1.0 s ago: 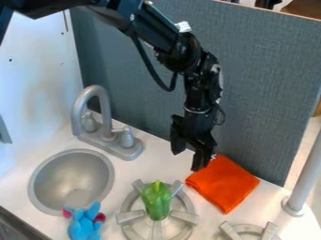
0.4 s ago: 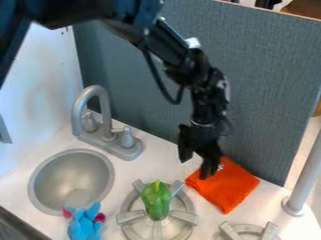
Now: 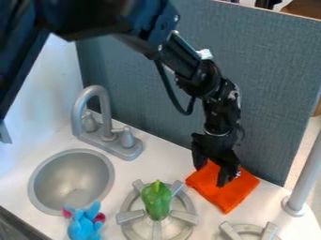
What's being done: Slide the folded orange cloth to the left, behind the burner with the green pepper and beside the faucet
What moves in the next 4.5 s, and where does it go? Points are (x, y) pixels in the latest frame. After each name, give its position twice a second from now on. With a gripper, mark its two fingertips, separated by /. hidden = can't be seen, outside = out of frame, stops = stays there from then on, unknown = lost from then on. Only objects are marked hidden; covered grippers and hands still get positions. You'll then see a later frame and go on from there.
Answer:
folded orange cloth: (222, 183) (222, 183) (223, 184) (209, 181) (187, 167) (178, 166) (165, 162) stops
black robot gripper: (198, 168)/(220, 186) (204, 176)/(227, 194) (210, 184)/(233, 202) (195, 183)/(219, 199) (177, 168)/(200, 181) (167, 168)/(190, 181) (155, 165)/(179, 177) (153, 174)/(177, 188) (151, 182)/(175, 199) (149, 189)/(174, 208)

